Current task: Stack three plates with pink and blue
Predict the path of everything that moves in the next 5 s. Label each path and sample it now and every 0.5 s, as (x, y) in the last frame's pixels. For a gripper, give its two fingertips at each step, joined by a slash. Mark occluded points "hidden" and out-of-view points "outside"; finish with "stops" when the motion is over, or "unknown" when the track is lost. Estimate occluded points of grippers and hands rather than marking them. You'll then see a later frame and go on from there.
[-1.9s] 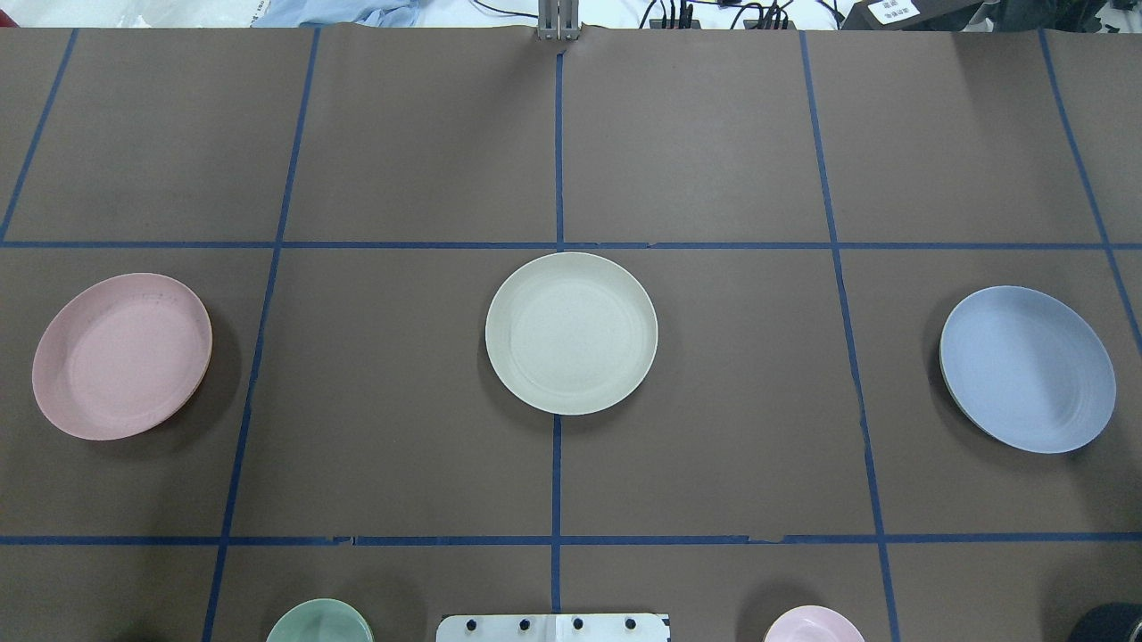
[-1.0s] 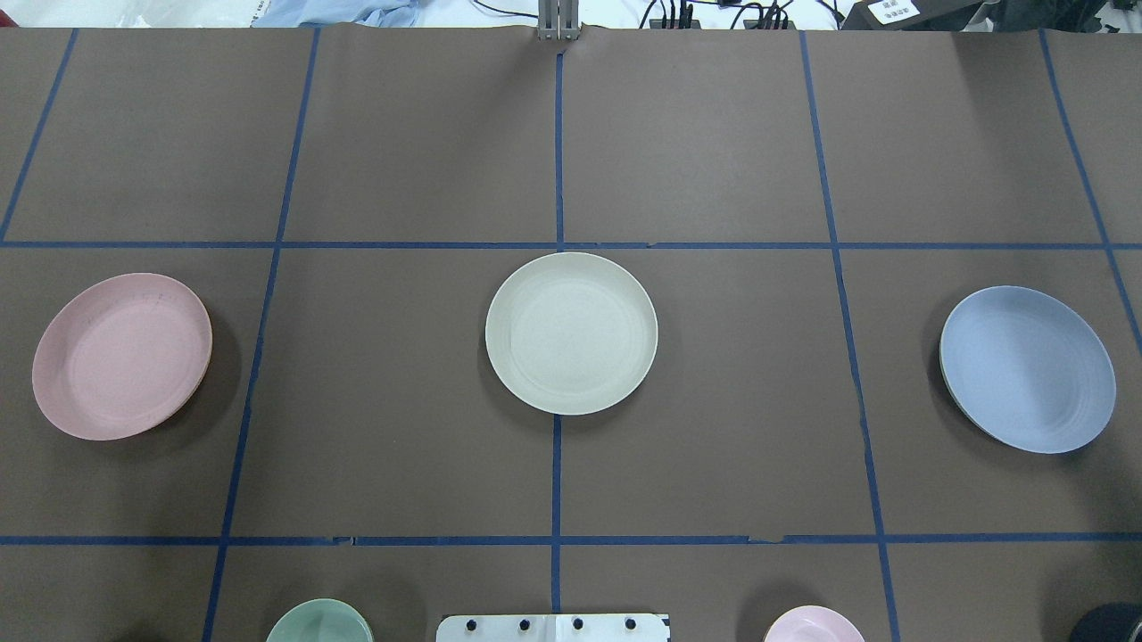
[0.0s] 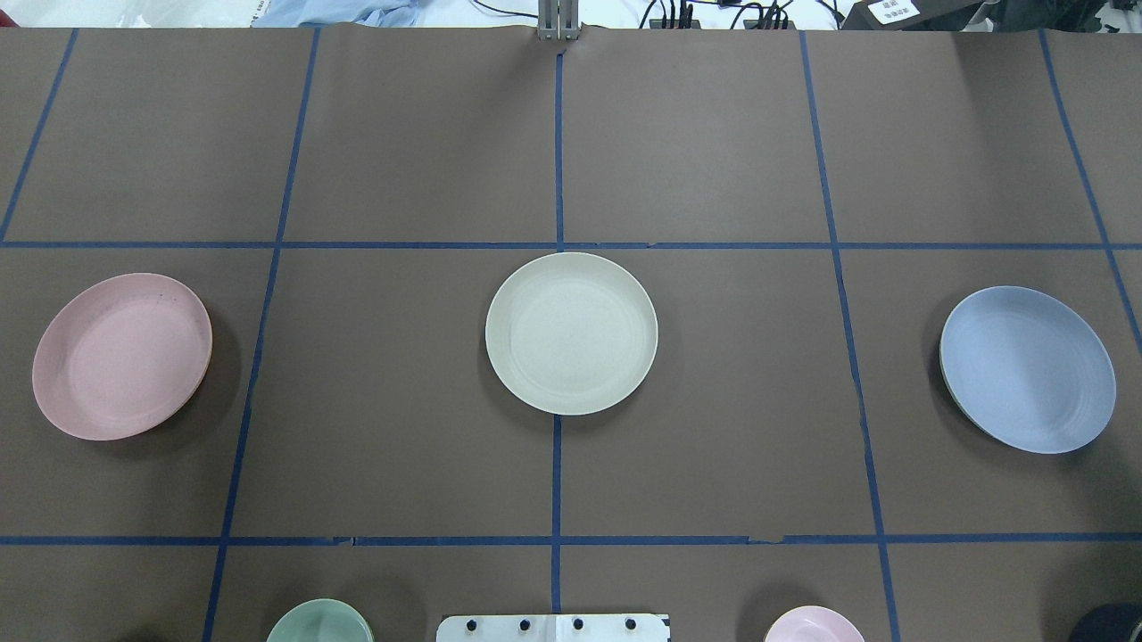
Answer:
pink plate: (121, 355) (121, 355) (121, 355) (121, 355) (127, 365) (135, 346) (231, 287) (414, 288) (548, 297) (567, 314) (572, 323)
robot's left gripper: outside outside/(6, 264) (23, 308)/(68, 323) (46, 336)/(77, 346) (63, 343)/(66, 345) (60, 316)/(63, 317) (129, 236)/(132, 237) (349, 249)/(352, 249) (461, 283)/(465, 283) (482, 305)/(485, 305) (488, 306)/(491, 306)

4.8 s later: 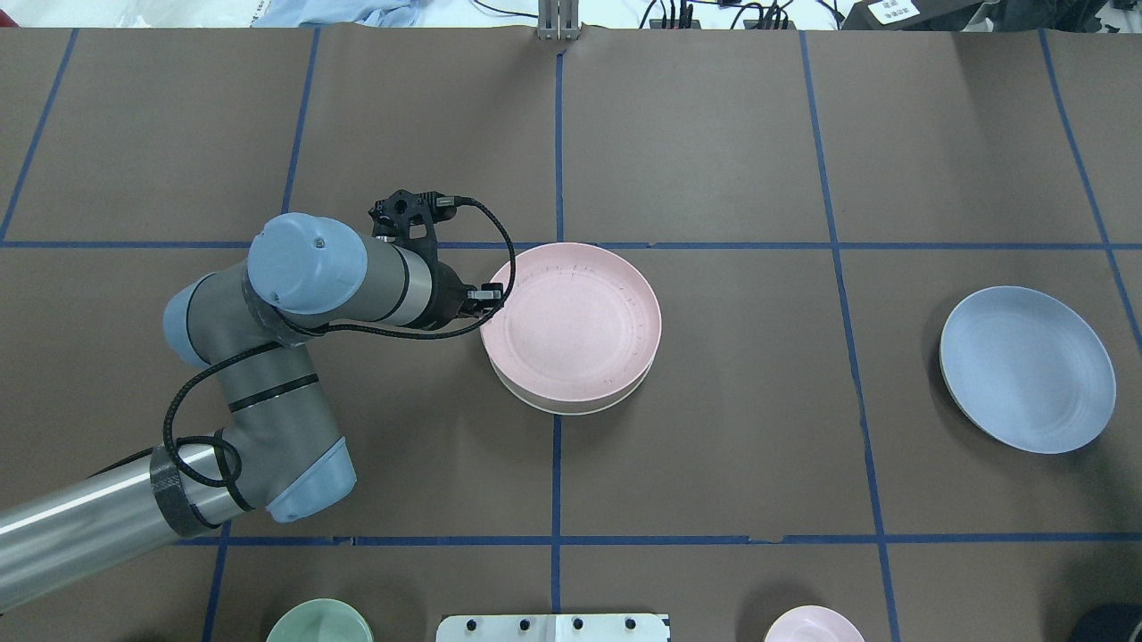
blue plate: (1028, 369) (1028, 369) (1028, 369) (1028, 369) (1028, 369) (1028, 369) (1015, 362) (961, 334) (874, 281) (732, 247) (627, 287)
robot's left gripper: (485, 308)/(488, 307) (476, 304)/(506, 300) (401, 287)/(465, 293) (232, 220)/(296, 251) (170, 194)/(234, 231) stops
robot's right gripper: outside outside outside outside (1116, 351)/outside (1088, 369)/(1133, 365) (1088, 374)/(1110, 372) (1057, 343)/(1061, 343) (951, 262)/(953, 262) (799, 229)/(802, 230) (703, 291)/(706, 291)

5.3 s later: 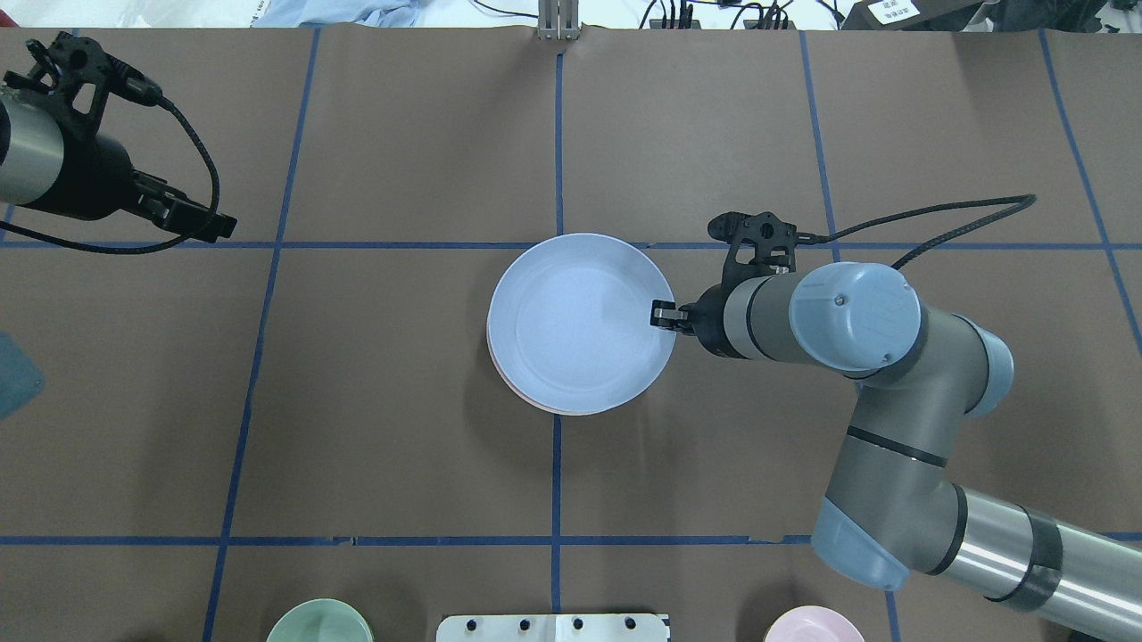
robot's left gripper: (165, 191)/(230, 227) (165, 191)/(230, 227) (162, 193)/(227, 229) (73, 176)/(142, 214) outside outside outside outside outside stops
robot's right gripper: (668, 317)/(671, 317) (653, 317)/(659, 317) (642, 265)/(699, 274) (796, 172)/(870, 168) (1071, 149)/outside outside outside outside stops

